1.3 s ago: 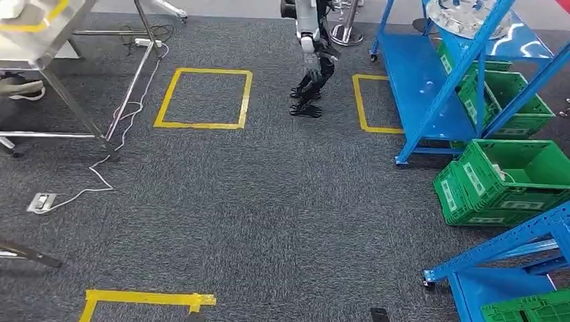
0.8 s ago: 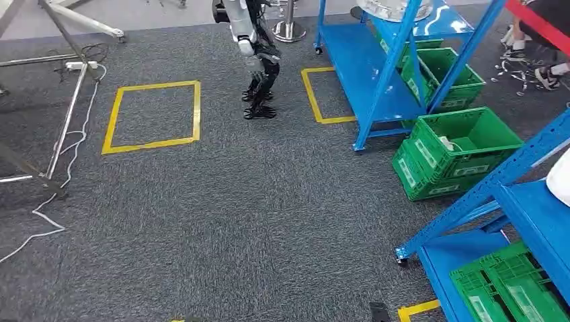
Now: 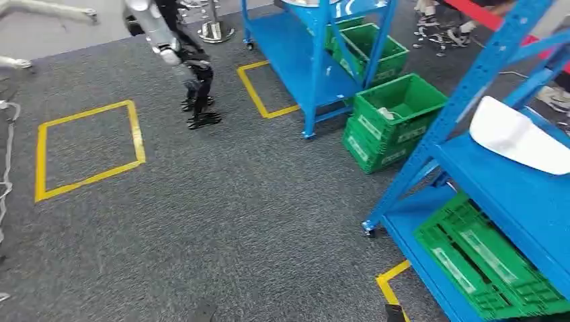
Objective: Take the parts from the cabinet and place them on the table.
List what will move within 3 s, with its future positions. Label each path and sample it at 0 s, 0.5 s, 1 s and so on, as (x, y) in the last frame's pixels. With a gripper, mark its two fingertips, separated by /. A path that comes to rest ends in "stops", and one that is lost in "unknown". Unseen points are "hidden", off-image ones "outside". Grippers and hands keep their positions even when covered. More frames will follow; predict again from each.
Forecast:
left gripper: (208, 302)/(212, 316) (206, 305)/(210, 318) (216, 304)/(219, 317) (220, 305)/(222, 318) (222, 305)/(223, 318) (225, 308)/(225, 319) (227, 310)/(227, 320)
right gripper: (393, 305)/(391, 318) (386, 302)/(384, 318) (391, 300)/(389, 316) (392, 295)/(390, 312) (393, 293)/(391, 312) (392, 299)/(391, 316) (391, 305)/(389, 319)

